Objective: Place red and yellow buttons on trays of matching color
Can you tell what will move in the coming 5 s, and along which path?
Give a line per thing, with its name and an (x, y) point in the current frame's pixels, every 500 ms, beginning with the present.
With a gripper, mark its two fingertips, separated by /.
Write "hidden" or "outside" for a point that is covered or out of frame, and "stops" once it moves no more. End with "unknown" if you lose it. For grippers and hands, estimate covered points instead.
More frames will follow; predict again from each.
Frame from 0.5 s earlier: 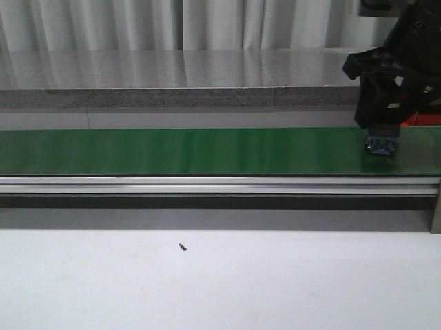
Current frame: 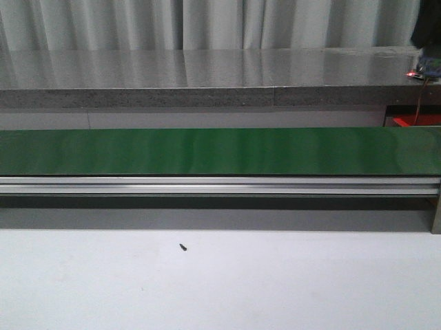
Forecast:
robot's right gripper: (410, 44)/(437, 46) outside outside outside outside outside outside outside outside stops

